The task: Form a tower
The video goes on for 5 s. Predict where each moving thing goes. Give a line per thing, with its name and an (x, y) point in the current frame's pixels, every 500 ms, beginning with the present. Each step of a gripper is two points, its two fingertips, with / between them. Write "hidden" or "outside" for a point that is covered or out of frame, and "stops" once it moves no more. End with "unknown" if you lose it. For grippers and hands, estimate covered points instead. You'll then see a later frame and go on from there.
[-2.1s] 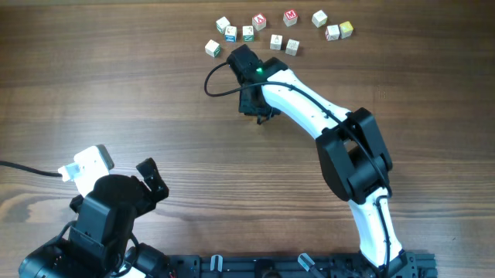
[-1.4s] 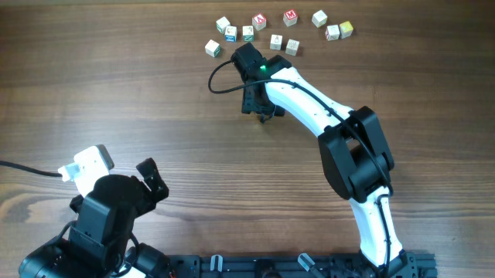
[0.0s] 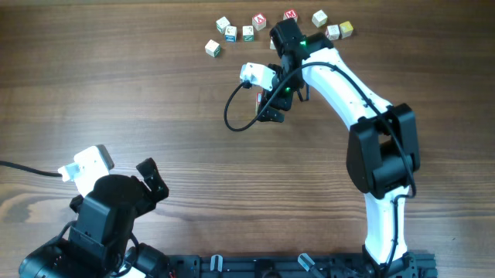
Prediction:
robot's right gripper: (261, 119)/(267, 89) (260, 118)/(266, 91) (261, 114)/(264, 94) (261, 112)/(264, 96) (262, 120)/(268, 93) (261, 117)/(267, 90) (261, 117)/(266, 92) (261, 114)/(265, 92) (261, 113)/(266, 91) (262, 122)/(273, 95) (258, 61)/(292, 74)

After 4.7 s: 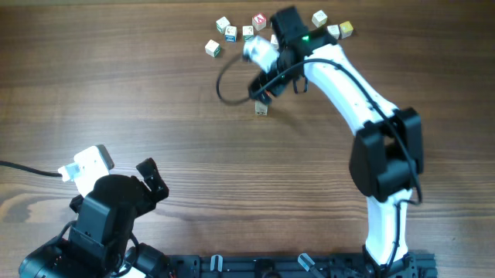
robot's right gripper: (252, 97)/(272, 72) (257, 68)/(289, 86) (247, 90)/(281, 102) (248, 101)/(279, 107) (251, 107)/(275, 111) (254, 108)/(270, 110) (256, 109)/(268, 110) (249, 108)/(274, 110) (250, 108)/(273, 110) stops

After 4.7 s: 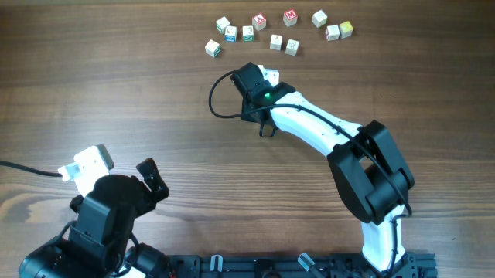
robot's right gripper: (255, 109)/(267, 110) (256, 111)/(267, 112) (257, 111)/(267, 112) (251, 112)/(273, 112) (245, 85)/(283, 86) (297, 63)/(341, 71) (344, 55)/(391, 70) (386, 44)/(433, 63) (399, 116)/(437, 129) (388, 133)/(421, 146) (390, 135)/(428, 150)

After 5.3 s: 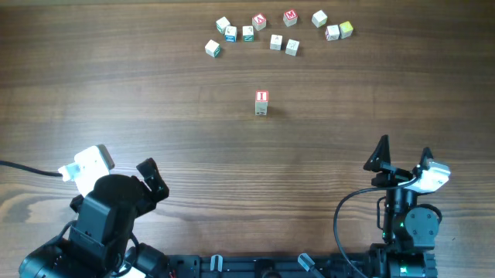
robot's left gripper: (108, 183)/(153, 162) (108, 183)/(153, 162) (108, 183)/(153, 162) (109, 186)/(154, 166) (112, 169)/(146, 153) (120, 153)/(157, 142) (121, 151)/(161, 144) stops
robot's right gripper: (385, 136)/(425, 148) (377, 138)/(419, 144) stops

